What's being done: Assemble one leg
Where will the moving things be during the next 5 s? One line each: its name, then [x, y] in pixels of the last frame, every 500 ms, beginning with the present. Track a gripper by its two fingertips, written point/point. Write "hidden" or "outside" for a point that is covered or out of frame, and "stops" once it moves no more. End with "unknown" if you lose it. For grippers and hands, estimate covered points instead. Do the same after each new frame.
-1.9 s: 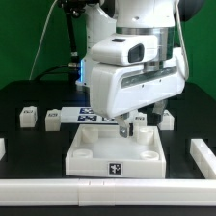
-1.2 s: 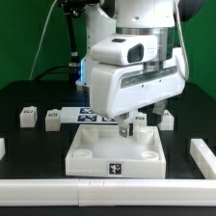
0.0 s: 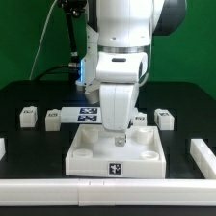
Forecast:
white square tabletop: [116, 151] [116, 151] [116, 151] [116, 151] [116, 151] [117, 151] [118, 152] [143, 156] [158, 164] stops
gripper: [121, 143]/[125, 129] [123, 140]/[121, 126] [121, 135]/[120, 122] [112, 137]/[112, 123] [113, 140]/[113, 129] [113, 135]/[113, 134] [113, 135]/[113, 134] [134, 139]/[134, 138] [143, 146]/[142, 145] [142, 146]/[142, 144] [143, 152]/[140, 139]

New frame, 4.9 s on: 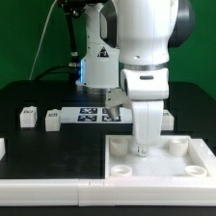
gripper: [143, 152]/[140, 139] [143, 153]/[140, 138] [139, 128]/[139, 116] [136, 130]/[143, 118] [130, 128]/[155, 120] [131, 126]/[160, 121] [152, 115]/[181, 112] [156, 115]/[184, 111] [155, 114]/[183, 111] [156, 114]/[183, 110] [156, 116]/[183, 115]

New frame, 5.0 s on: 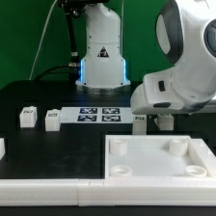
white table leg with tags: [164, 119] [164, 119] [166, 119] [167, 119] [168, 109] [170, 102] [171, 96] [177, 96] [174, 98] [180, 103] [185, 108]
gripper: [156, 116]/[183, 115] [155, 118]/[181, 117] [158, 119]/[178, 117] [162, 119]/[174, 118] [162, 109]/[174, 108] [163, 93]/[175, 92] [166, 96]/[178, 95] [171, 93]/[184, 92] [166, 92]/[180, 91] [164, 92]/[179, 90] [176, 102]/[192, 99]

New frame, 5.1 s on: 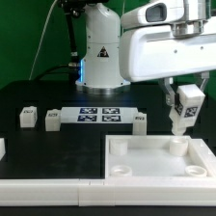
white table leg with tags: [186, 109] [191, 119] [197, 129] [201, 137] [201, 143] [199, 149] [199, 151] stops
gripper: [179, 104]/[195, 102] [182, 109]/[198, 106] [179, 118]/[196, 115] [191, 131]/[209, 128] [191, 133]/[208, 130] [188, 144]/[205, 141] [184, 145]/[210, 141] [177, 146]/outside [177, 140]/[214, 133] [171, 144]/[209, 135] [174, 143]/[213, 133]

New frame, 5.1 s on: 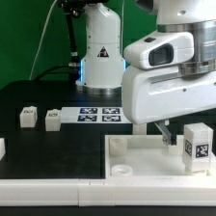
gripper: [175, 143]/[214, 134] [185, 141]/[209, 136] [187, 140]/[207, 137] [185, 139]/[205, 142] [184, 137]/[205, 144] [181, 136]/outside [182, 141]/outside [183, 144]/[214, 139] [190, 143]/[209, 141] [186, 142]/[207, 145] [188, 140]/[202, 147]

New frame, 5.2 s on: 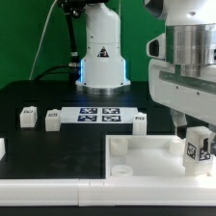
gripper: [187, 138]/[208, 148] [180, 138]/outside [180, 141]/outside [182, 143]/[213, 141] [188, 142]/[208, 143] [187, 141]/[203, 145] [188, 139]/[200, 145] [181, 137]/[214, 147] [177, 140]/outside [176, 142]/outside [182, 142]/[210, 140]

